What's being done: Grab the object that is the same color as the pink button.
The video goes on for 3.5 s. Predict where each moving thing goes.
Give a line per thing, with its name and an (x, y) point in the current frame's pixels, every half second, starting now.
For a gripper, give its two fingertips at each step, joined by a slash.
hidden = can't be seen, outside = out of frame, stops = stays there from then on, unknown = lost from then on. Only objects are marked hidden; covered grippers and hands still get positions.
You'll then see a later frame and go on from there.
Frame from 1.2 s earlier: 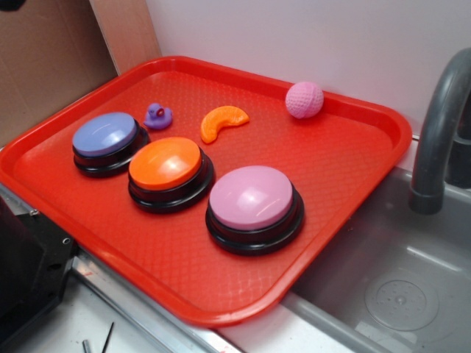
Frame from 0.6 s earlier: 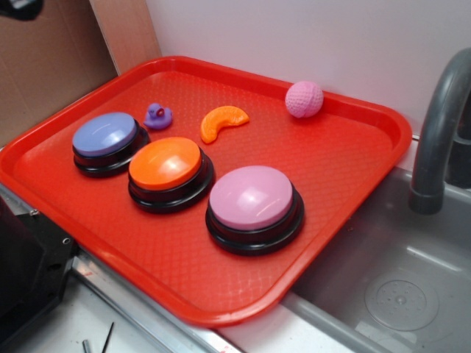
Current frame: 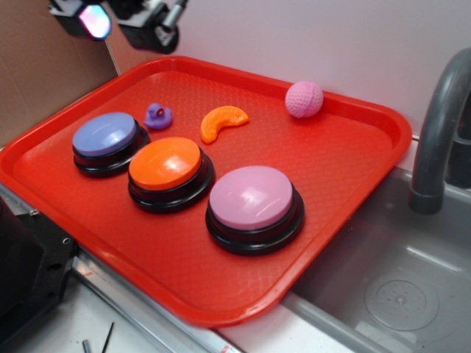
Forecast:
pink ball: (304, 100) (304, 100) (304, 100) (304, 100) (304, 100) (260, 84) (216, 68) (181, 56)
robot's right gripper: (110, 37)/(163, 43) (208, 65)/(259, 69) (252, 91)/(300, 99) (279, 100)/(325, 110) (289, 103)/(328, 111) (292, 106)/(319, 112) (248, 87)/(273, 93) (173, 65)/(201, 70)

